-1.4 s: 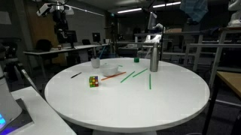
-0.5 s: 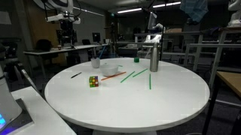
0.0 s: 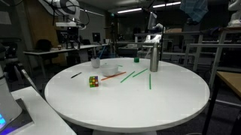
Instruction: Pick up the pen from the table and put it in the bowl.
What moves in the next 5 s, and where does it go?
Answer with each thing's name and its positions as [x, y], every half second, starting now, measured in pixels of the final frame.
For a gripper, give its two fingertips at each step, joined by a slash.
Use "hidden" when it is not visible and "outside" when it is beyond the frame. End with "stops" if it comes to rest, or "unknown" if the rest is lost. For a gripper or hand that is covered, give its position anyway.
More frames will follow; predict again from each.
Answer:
gripper: [78, 50]/[68, 49] [81, 54]/[70, 53] [81, 55]/[70, 53] [79, 58]/[68, 57] [73, 71]/[62, 69] [73, 71]/[62, 69] [78, 70]/[67, 70] [80, 69]/[70, 69] [79, 70]/[69, 69] [80, 72]/[70, 70] [81, 72]/[71, 70]

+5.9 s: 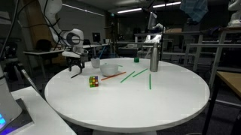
gripper: [81, 73]/[71, 71] [81, 73]/[71, 72] [82, 74]/[72, 73] [83, 74]/[74, 73] [83, 75]/[74, 74] [82, 75]/[73, 74] [82, 75]/[73, 74] [81, 75]/[76, 75] [79, 75]/[78, 75] [80, 75]/[78, 75] [79, 71]/[77, 71]

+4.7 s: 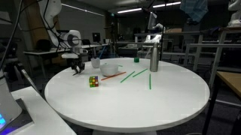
black pen: [78, 73] [76, 69] [76, 64] [85, 61] [89, 58] [93, 56] [98, 55] [102, 55] [103, 59] [106, 64] [107, 64]
gripper: [80, 74]/[78, 74] [78, 69]/[77, 69] [79, 64]/[78, 64] [86, 60]/[85, 60] [91, 58]/[90, 58] [94, 57]/[93, 57] [102, 57]/[101, 57] [105, 57]/[104, 57] [105, 60]/[104, 60] [108, 65]/[107, 65] [109, 65]/[108, 65]

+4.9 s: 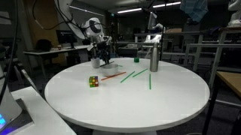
gripper: [109, 65]/[108, 65] [108, 65]/[107, 65] [107, 65]/[107, 65] [107, 65]/[107, 65] [107, 65]/[107, 65] [107, 65]/[107, 65] [107, 65]/[107, 65] [107, 66]/[106, 66] [108, 66]/[107, 66] [110, 62]/[109, 62] [114, 57]/[114, 58]

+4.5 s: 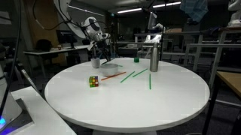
black pen: [108, 61] [110, 61] [112, 60] [113, 60] [113, 62] [113, 64] [113, 66] [113, 68] stops
gripper: [110, 62]/[110, 62] [115, 57]/[114, 57] [116, 57]/[115, 57] [115, 61]/[115, 61] [115, 63]/[114, 63] [114, 65]/[114, 65] [114, 67]/[114, 67] [114, 68]/[113, 67] [114, 67]/[112, 67] [116, 61]/[114, 61] [118, 51]/[117, 52]

